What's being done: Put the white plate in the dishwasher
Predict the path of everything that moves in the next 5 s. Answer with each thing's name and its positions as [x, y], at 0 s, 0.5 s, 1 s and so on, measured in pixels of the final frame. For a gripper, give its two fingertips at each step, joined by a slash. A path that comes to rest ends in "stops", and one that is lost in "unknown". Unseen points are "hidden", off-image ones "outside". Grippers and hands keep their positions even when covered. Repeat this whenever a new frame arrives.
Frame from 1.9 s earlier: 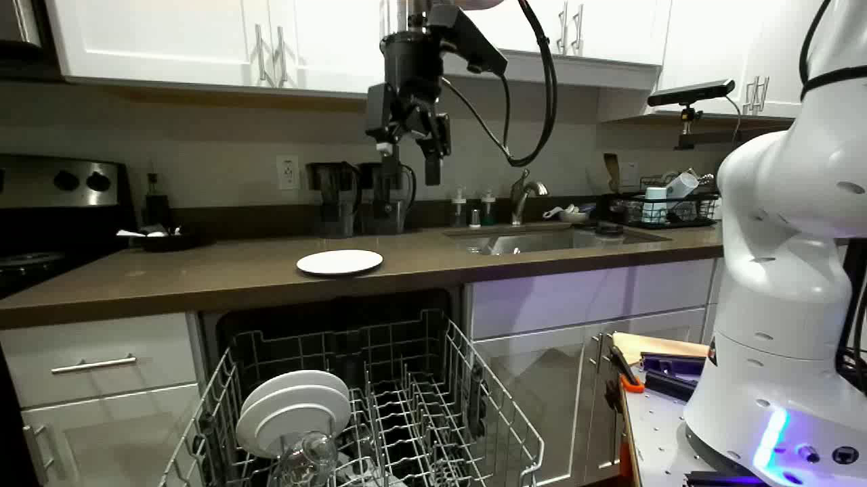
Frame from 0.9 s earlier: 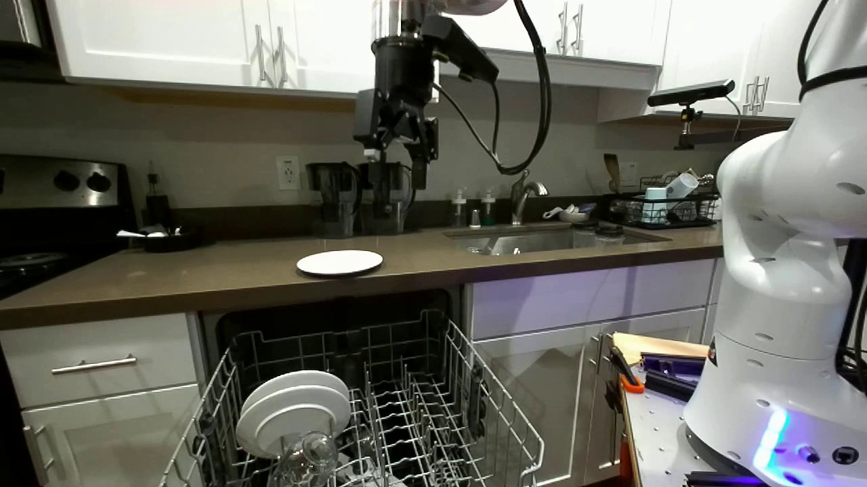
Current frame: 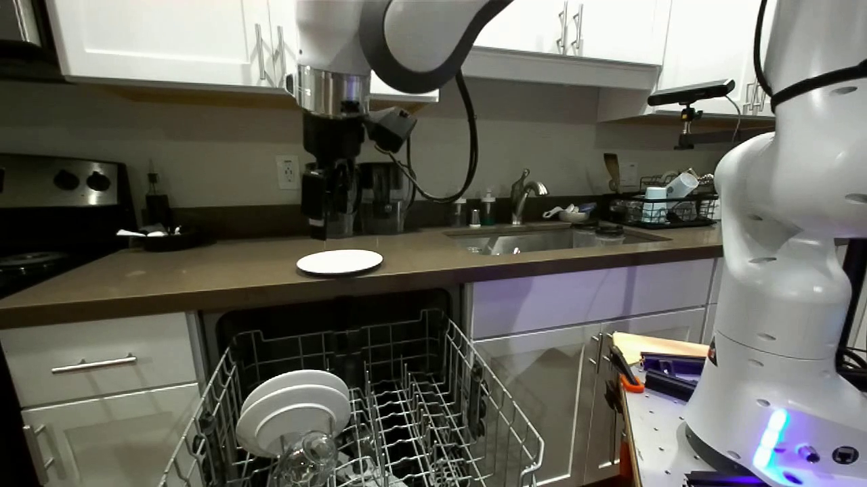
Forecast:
gripper: [340, 213]/[321, 238] [336, 206]/[317, 233] [348, 215]/[330, 244] [355, 223]/[340, 255] [350, 222]/[338, 255] [342, 215]/[336, 251] [352, 224]/[348, 261] [351, 236]/[348, 272] [346, 244]/[344, 280] [346, 253]/[345, 284] [339, 251]/[340, 284]

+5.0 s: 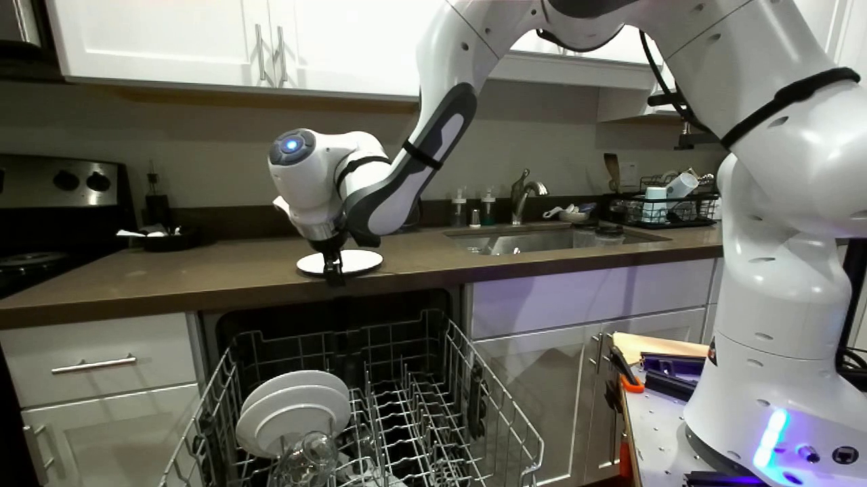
white plate: [340, 262] [340, 262] [339, 262] [336, 261] [333, 256] [329, 250] hidden hidden hidden hidden [372, 227]
gripper: [339, 251]/[340, 284] [340, 260]/[340, 281] [339, 271]/[339, 281] [336, 267]/[336, 273] [331, 262]/[331, 265] [324, 250]/[324, 252] [333, 236]/[333, 239] [337, 232]/[337, 234] [345, 221]/[344, 224] [356, 216]/[355, 218] [375, 225]/[375, 228]

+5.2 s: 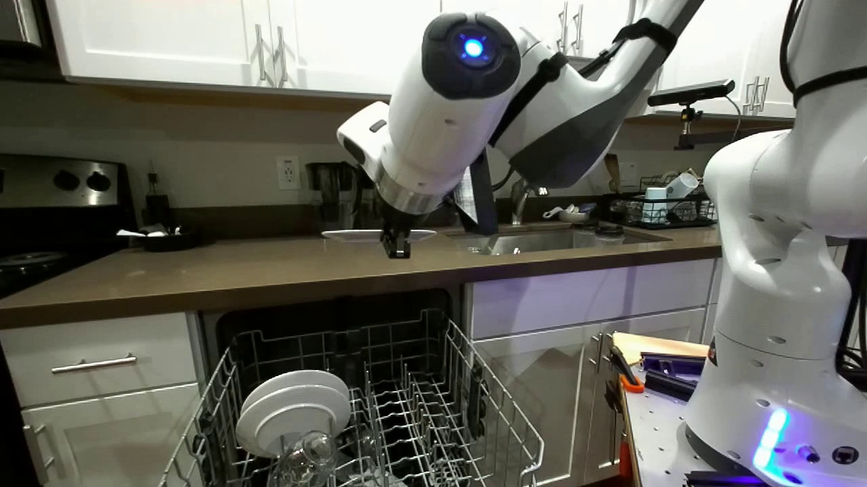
white plate: [379, 235] [379, 249] [365, 263] [335, 287] [316, 308] [311, 324] [314, 342] [310, 356] [306, 373] [298, 384] [292, 394]
gripper: [384, 233]/[384, 236] [390, 237]/[391, 240] [377, 240]/[377, 243] [338, 260]/[338, 262] [312, 289]/[311, 291] [306, 295]/[306, 296] [309, 312]/[309, 314] [304, 325]/[304, 326] [299, 342]/[299, 344] [291, 356]/[291, 358] [284, 366]/[284, 367]

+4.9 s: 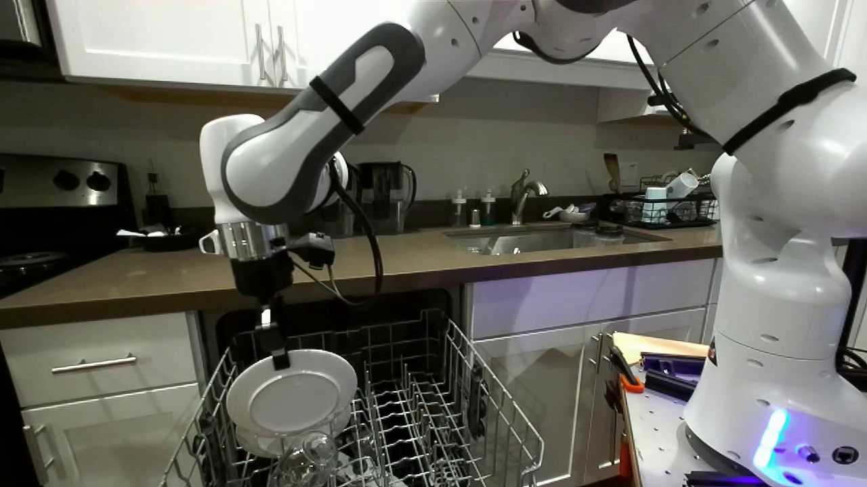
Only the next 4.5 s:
white plate: [291, 392] [299, 404] [308, 416] [314, 427] [310, 431] [297, 437] [294, 440] stops
gripper: [284, 365]/[284, 366] [290, 379]/[290, 380] [297, 391]/[297, 393] [304, 401]/[304, 404] [302, 398]/[301, 407] [292, 378]/[292, 379] [291, 377]/[291, 378] [294, 337]/[293, 351] [304, 286]/[299, 312] [325, 262]/[322, 286]

